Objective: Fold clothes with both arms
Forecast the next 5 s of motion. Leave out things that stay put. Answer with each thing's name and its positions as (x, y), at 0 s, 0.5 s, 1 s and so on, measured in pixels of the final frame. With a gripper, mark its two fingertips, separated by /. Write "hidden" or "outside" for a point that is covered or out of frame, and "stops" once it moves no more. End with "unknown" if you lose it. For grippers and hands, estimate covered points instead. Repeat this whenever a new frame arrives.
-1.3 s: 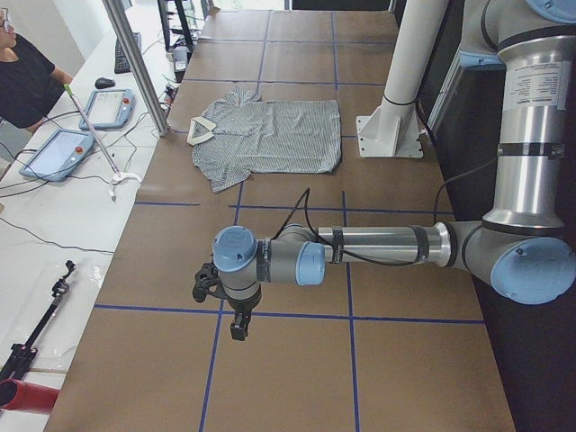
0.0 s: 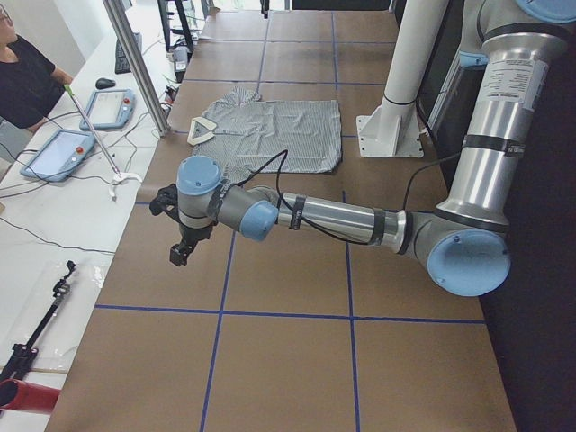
robot's left gripper: (183, 263)/(205, 239) (179, 226)/(197, 204) (184, 206)/(196, 184) (186, 198)/(197, 176) (185, 193)/(195, 171) stops
robot's right gripper: (266, 20)/(264, 16) (240, 45)/(238, 40) (230, 82)/(231, 74) (228, 89)/(230, 80) (232, 90)/(233, 81) (236, 90)/(237, 80) (237, 92)/(238, 83) (238, 93)/(238, 86) (236, 89)/(236, 87) (233, 87)/(233, 86) (237, 95)/(237, 95)

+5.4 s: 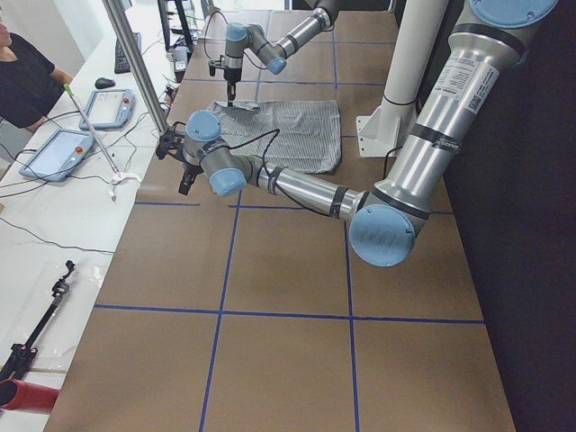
robot's left gripper: (185, 191)/(196, 169) (186, 191)/(196, 169) (189, 187)/(198, 165) (209, 183)/(212, 163) (219, 187)/(219, 170) (216, 194)/(216, 177) (215, 196)/(215, 180) (214, 192)/(214, 185) (215, 177)/(215, 177) (218, 150)/(218, 149) (215, 137)/(215, 136)
robot's right gripper: (231, 107)/(231, 107) (223, 112)/(223, 112) (226, 114)/(226, 108) (242, 97)/(244, 87) (246, 87)/(249, 78) stops

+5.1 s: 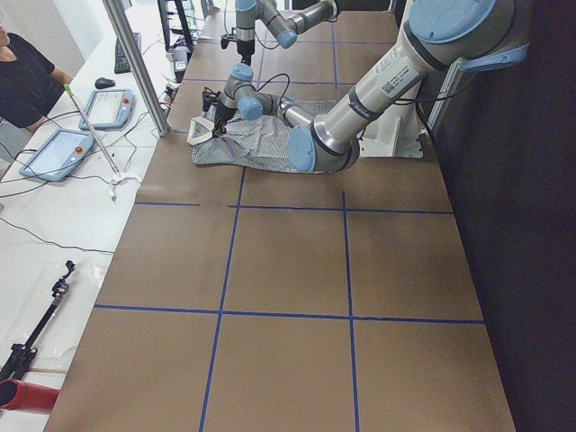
robot's left gripper: (215, 138)/(215, 136) (215, 137)/(215, 125) (232, 147)/(233, 129) (254, 148)/(256, 129) (261, 142)/(263, 123) (262, 141)/(264, 123) (262, 140)/(264, 121) (263, 140)/(264, 121) (262, 140)/(264, 121) (269, 143)/(269, 124) (308, 155)/(301, 139)
robot's right gripper: (245, 85)/(248, 76) (246, 85)/(249, 76) (264, 80)/(267, 72) (298, 92)/(301, 85) (323, 102)/(326, 95) (330, 106)/(333, 98) (332, 108)/(334, 100) (333, 107)/(334, 103) (333, 104)/(333, 104) (334, 103)/(334, 103) (334, 100)/(334, 99)

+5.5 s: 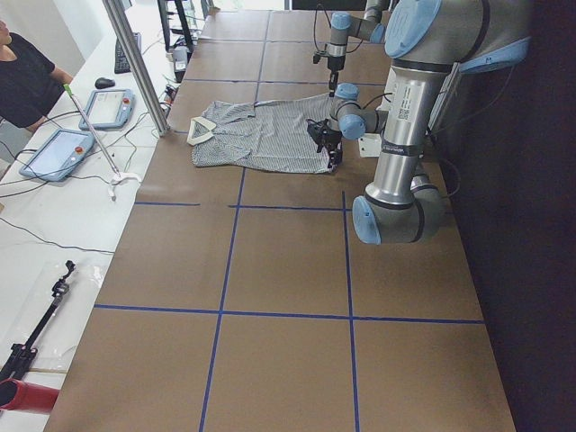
striped polo shirt: (266, 135) (266, 135) (266, 135) (266, 135) (271, 134) (278, 133) (284, 133) (275, 135) (267, 137) (261, 137) (255, 138)
robot's left gripper: (328, 168)/(318, 153) (332, 174)/(322, 160) (337, 175)/(327, 162) (334, 174)/(330, 168) (332, 168)/(332, 168) (338, 161)/(337, 161) (355, 154)/(355, 153) (350, 150)/(350, 149) (306, 146)/(306, 146) (273, 153)/(273, 153) (244, 161)/(244, 161)
robot's right gripper: (332, 98)/(332, 97) (330, 97)/(330, 97) (330, 97)/(330, 97) (330, 97)/(330, 97) (330, 97)/(330, 97) (333, 95)/(333, 94) (349, 88)/(349, 87) (338, 82)/(338, 82) (298, 83)/(298, 83) (264, 88)/(264, 88) (241, 93)/(241, 92)

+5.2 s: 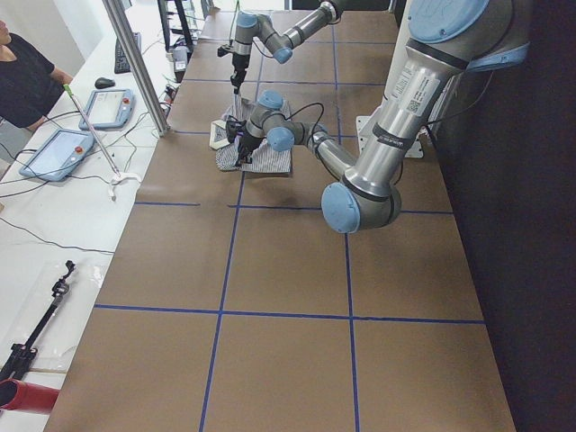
robot's left gripper: (238, 166)/(237, 166) (232, 162)/(232, 162) (231, 162)/(231, 162) (231, 162)/(231, 161) (231, 161)/(231, 158) (231, 166)/(229, 151) (232, 161)/(229, 144) (238, 149)/(236, 131) (239, 146)/(237, 128) stops
robot's right gripper: (236, 95)/(237, 95) (232, 96)/(232, 96) (231, 96)/(231, 95) (231, 98)/(231, 98) (232, 99)/(233, 98) (230, 99)/(235, 95) (240, 98)/(246, 93) (269, 100)/(274, 93) (281, 107)/(286, 99) (282, 109)/(286, 100) (283, 106)/(284, 104)

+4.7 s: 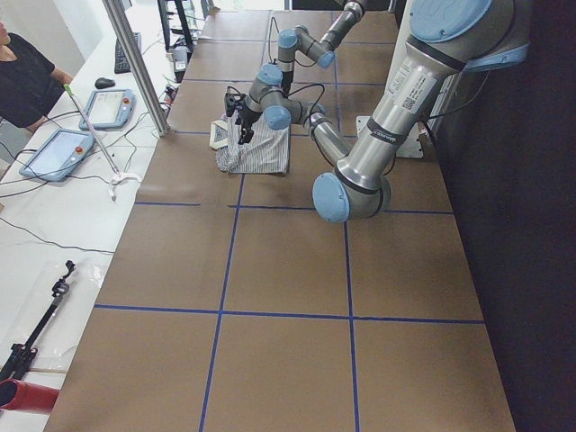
striped polo shirt: (253, 137) (256, 135) (260, 133) (276, 128) (308, 118) (315, 115) (312, 115) (308, 115) (304, 115) stops
robot's left gripper: (240, 144)/(238, 126) (240, 144)/(238, 126) (240, 143)/(238, 125) (241, 142)/(238, 124) (244, 141)/(241, 123) (259, 141)/(256, 124) (299, 145)/(292, 131) (318, 148)/(308, 135) (325, 153)/(315, 141) (326, 153)/(318, 143) (322, 151)/(317, 145)
robot's right gripper: (282, 109)/(286, 101) (283, 104)/(283, 104) (286, 100)/(286, 100) (318, 93)/(318, 93) (355, 88)/(355, 88) (355, 90)/(356, 84) (335, 85)/(337, 79) (321, 84)/(326, 80) (317, 82)/(322, 78) (314, 78)/(320, 75) (313, 76)/(319, 73)

